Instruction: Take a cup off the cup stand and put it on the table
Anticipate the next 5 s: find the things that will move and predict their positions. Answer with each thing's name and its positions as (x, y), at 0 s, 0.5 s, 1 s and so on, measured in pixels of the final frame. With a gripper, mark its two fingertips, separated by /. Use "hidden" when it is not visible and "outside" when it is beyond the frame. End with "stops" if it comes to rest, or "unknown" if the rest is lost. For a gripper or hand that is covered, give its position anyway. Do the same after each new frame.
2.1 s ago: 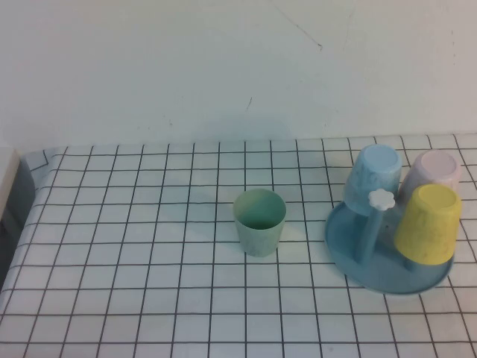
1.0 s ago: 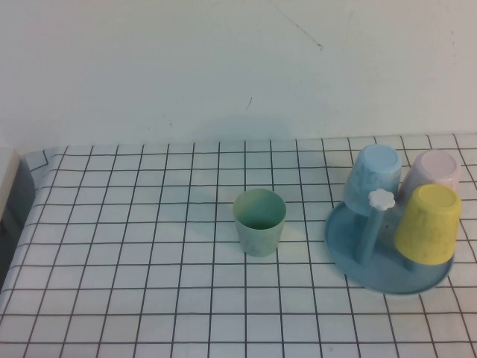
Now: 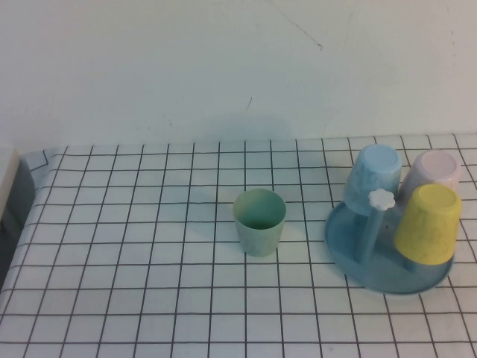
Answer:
yellow cup: (429, 225) (429, 225) (429, 225) (429, 225) (429, 225) (428, 224) (425, 225) (426, 213) (437, 171) (397, 133) (247, 168)
blue cup stand: (389, 240) (389, 240) (389, 240) (389, 240) (389, 240) (389, 240) (389, 240) (389, 238) (392, 231) (394, 225) (394, 225)
light blue cup: (373, 180) (373, 180) (373, 180) (373, 180) (373, 180) (372, 180) (372, 180) (372, 179) (372, 173) (371, 169) (371, 169)
pink cup: (429, 183) (429, 183) (429, 183) (429, 183) (429, 183) (428, 183) (426, 182) (425, 179) (424, 170) (423, 164) (423, 164)
robot's left gripper: outside outside outside outside outside outside outside outside outside (38, 308)/(38, 308) (68, 308)/(64, 308)
robot's right gripper: outside outside outside outside (453, 194)/(475, 170) (441, 199)/(467, 176) (417, 219)/(440, 200) (420, 220)/(438, 201) (431, 153)/(454, 133) (425, 94)/(453, 77) (239, 171)/(246, 153)

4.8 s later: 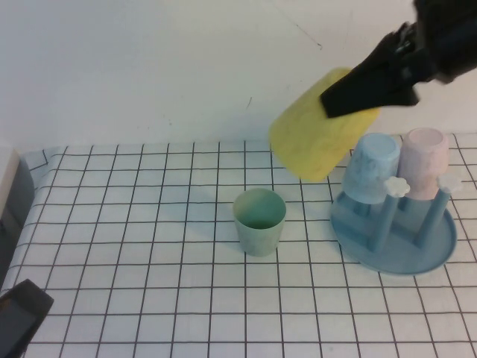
yellow cup: (324, 125) (130, 234) (72, 266) (72, 270) (91, 291) (112, 274) (233, 270) (261, 267) (289, 265) (311, 263) (310, 263)
robot's left gripper: (59, 300)/(59, 300) (73, 310)/(57, 306) (64, 305)/(61, 304) (63, 307)/(62, 307) (87, 329)/(87, 329) (131, 296)/(131, 296) (269, 304)/(270, 304) (343, 282)/(344, 282) (341, 291)/(352, 298) (349, 249)/(358, 255) (294, 210)/(294, 211)
robot's right gripper: (323, 110)/(340, 95) (158, 209)/(160, 183) (98, 243)/(103, 207) (103, 236)/(103, 203) (189, 149)/(190, 134) (369, 200)/(370, 199) (462, 175)/(463, 174) outside outside outside outside

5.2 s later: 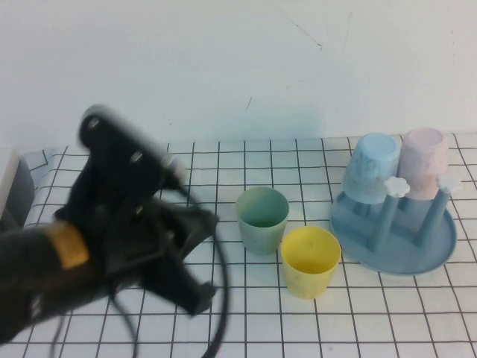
robot's left gripper: (244, 239)/(245, 240) (214, 271)/(214, 271) (186, 270)/(186, 270) (17, 319)/(17, 320) outside outside outside stops

